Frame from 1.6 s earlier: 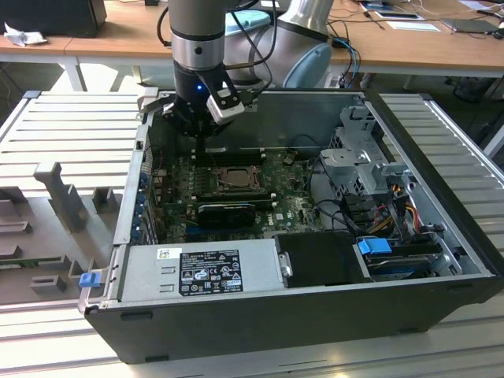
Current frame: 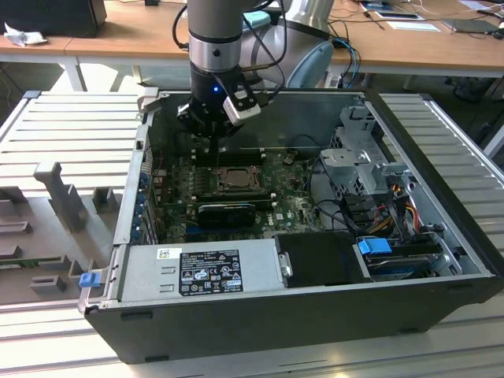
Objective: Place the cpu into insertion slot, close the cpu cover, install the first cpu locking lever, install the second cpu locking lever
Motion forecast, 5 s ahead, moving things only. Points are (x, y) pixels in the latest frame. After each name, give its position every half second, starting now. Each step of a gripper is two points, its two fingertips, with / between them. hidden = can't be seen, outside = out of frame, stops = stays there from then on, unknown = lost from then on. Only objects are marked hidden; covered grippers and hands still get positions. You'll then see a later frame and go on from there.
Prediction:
first metal CPU locking lever: (218, 158) (227, 159) (234, 160) stops
gripper: (214, 153)/(214, 153) (218, 153)/(217, 153) (222, 153)/(222, 153) (226, 153)/(226, 153) (229, 152)/(229, 152) (231, 153)/(231, 154) (232, 157)/(231, 157) (234, 158)/(233, 158) (234, 158)/(234, 158) (236, 158)/(236, 158) (239, 159)/(238, 159)

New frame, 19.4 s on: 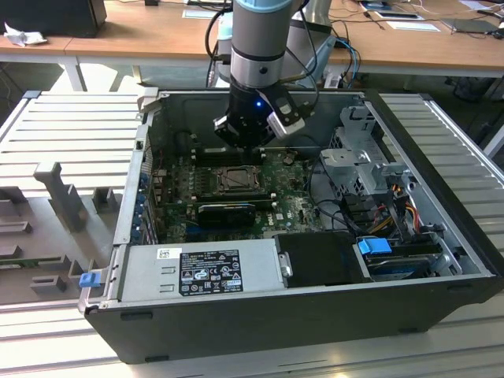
gripper: (246, 160)/(246, 160) (247, 160)/(246, 160) (247, 161)/(247, 161) (247, 162)/(247, 162) (247, 163)/(247, 163) (247, 164)/(247, 164) (247, 165)/(247, 165) (248, 167)/(247, 167) (248, 170)/(248, 170) (247, 173)/(247, 173) (248, 176)/(247, 176)

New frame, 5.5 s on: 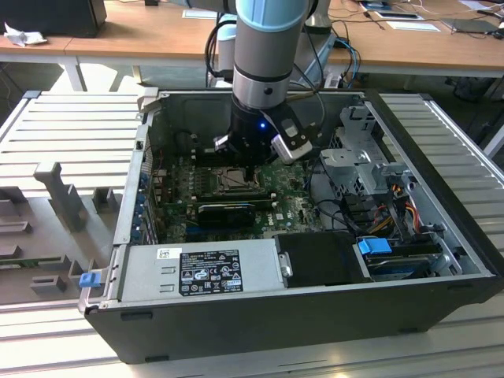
gripper: (248, 180)/(248, 180) (248, 181)/(248, 181) (248, 183)/(248, 183) (247, 184)/(247, 184) (239, 185)/(239, 185) (227, 187)/(227, 187) (227, 190)/(226, 190) (225, 188)/(225, 188) (225, 190)/(224, 190) (221, 188)/(220, 188) (219, 188)/(219, 188)

